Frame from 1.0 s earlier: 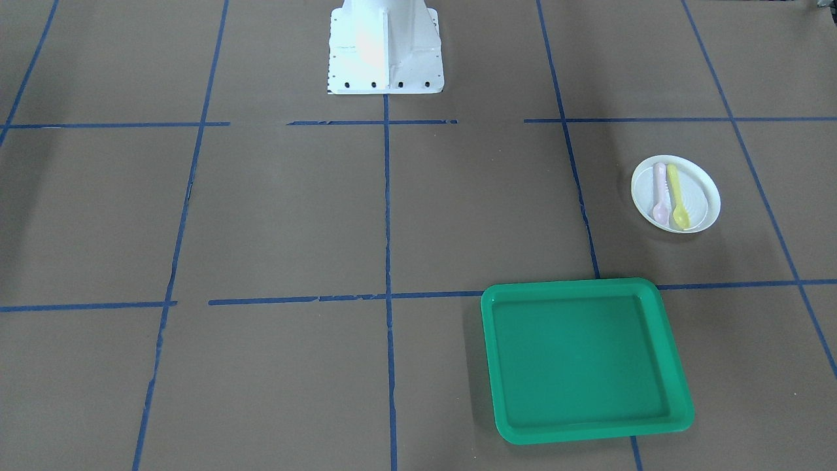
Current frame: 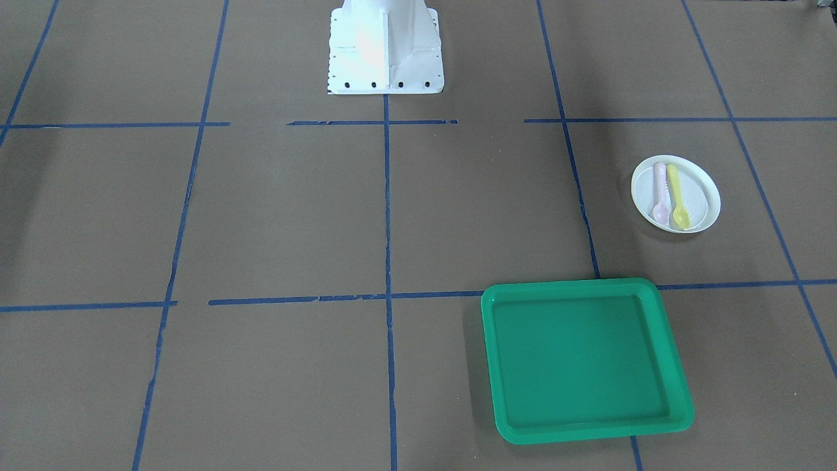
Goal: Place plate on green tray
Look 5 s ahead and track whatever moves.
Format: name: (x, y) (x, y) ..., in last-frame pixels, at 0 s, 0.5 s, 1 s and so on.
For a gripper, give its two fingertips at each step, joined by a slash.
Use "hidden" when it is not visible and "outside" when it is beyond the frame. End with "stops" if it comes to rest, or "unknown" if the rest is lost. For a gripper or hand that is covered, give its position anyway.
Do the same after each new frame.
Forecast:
white plate with two spoons: (675, 194) (675, 194) (675, 194) (675, 194) (675, 194) (675, 194) (666, 191) (656, 188) (647, 190) (624, 259) (600, 329)
black robot gripper: outside outside (757, 186)/(758, 192) (729, 192)/(731, 199) (711, 197)/(713, 203) (705, 197)/(706, 203) (699, 195)/(700, 200) (692, 191)/(693, 196) (687, 192)/(688, 197) (666, 256)/(667, 261) (645, 319)/(647, 326)

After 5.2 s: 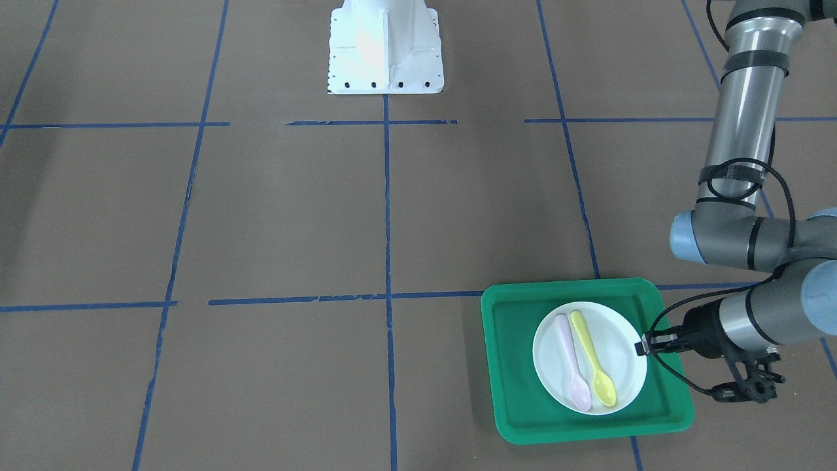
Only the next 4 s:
black robot gripper: (637, 345)/(638, 352) (624, 334)/(626, 341) outside outside outside outside outside outside outside

